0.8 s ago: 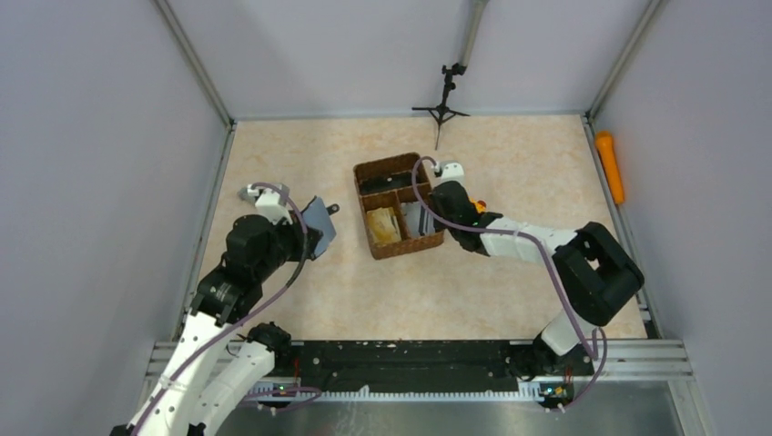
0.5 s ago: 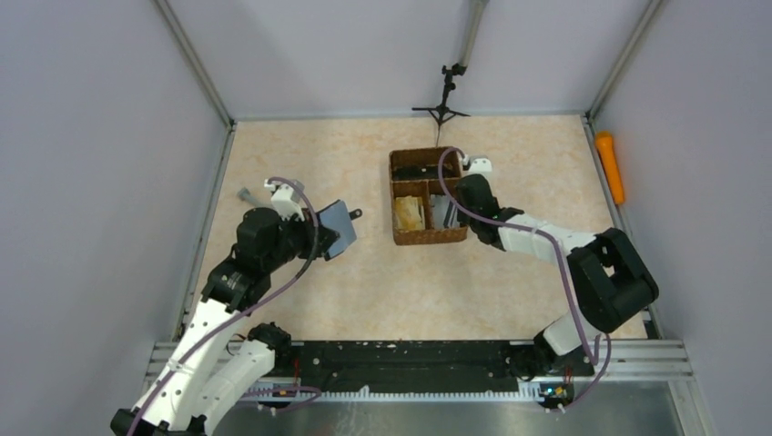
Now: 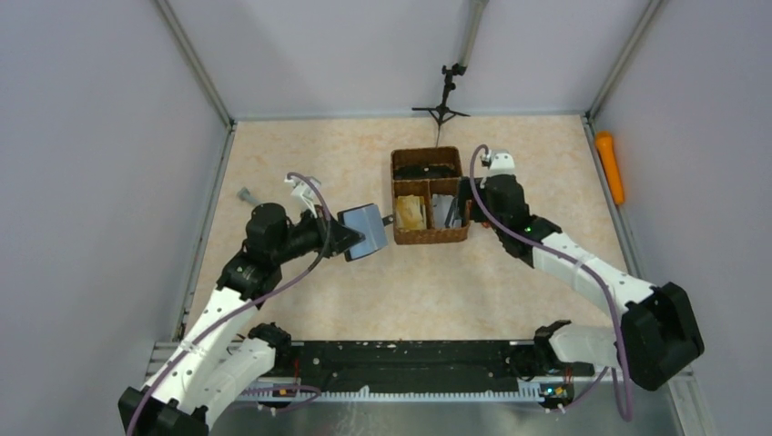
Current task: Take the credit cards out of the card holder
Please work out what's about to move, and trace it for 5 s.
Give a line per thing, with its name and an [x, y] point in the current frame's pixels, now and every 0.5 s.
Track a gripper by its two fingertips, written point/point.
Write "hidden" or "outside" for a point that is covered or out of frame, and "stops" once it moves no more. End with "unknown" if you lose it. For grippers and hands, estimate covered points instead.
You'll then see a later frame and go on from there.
black card holder with blue lining: [363, 231] [387, 228] [409, 237] [420, 241] [427, 244] [426, 248] [425, 255] [412, 272] [396, 283] stops
robot's left gripper: [363, 235]/[363, 235] [383, 230]/[384, 230] [407, 241]/[407, 241] [412, 241]/[413, 241] [420, 248]/[421, 248] [428, 250]/[428, 250] [429, 250]/[429, 250] [411, 277]/[412, 277] [372, 288]/[389, 290] [392, 283]/[408, 284] [404, 289]/[410, 290]
robot's right gripper: [456, 200]/[483, 198] [435, 226]/[456, 226] [437, 236]/[443, 239] [451, 237]/[448, 238] [448, 241]/[448, 241] [441, 251]/[441, 251] [448, 252]/[455, 252] [457, 259]/[473, 258] [455, 265]/[470, 264] stops

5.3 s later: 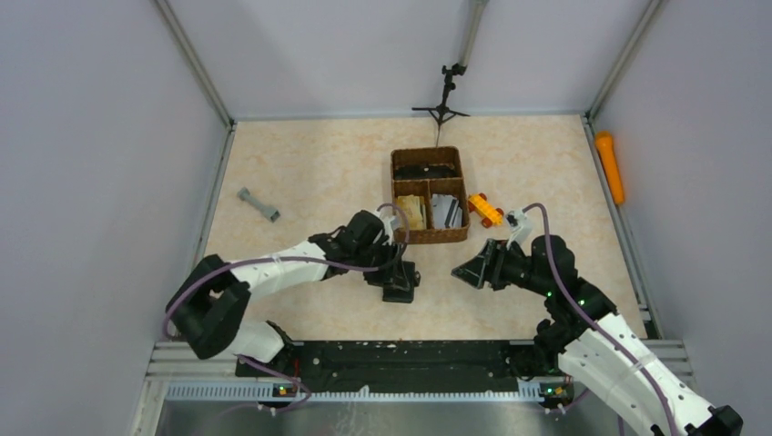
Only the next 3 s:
robot's left gripper: [399, 286]/[408, 287] [394, 286]/[394, 286] [393, 280]/[393, 280] [390, 272]/[390, 272] [328, 231]/[359, 226] [264, 229]/[297, 219] [264, 218]/[294, 210]
robot's right gripper: [453, 270]/[466, 269] [452, 271]/[464, 270] [452, 271]/[465, 270] [460, 265]/[474, 264] [486, 229]/[516, 233] [512, 210]/[547, 215] [521, 214]/[553, 218]

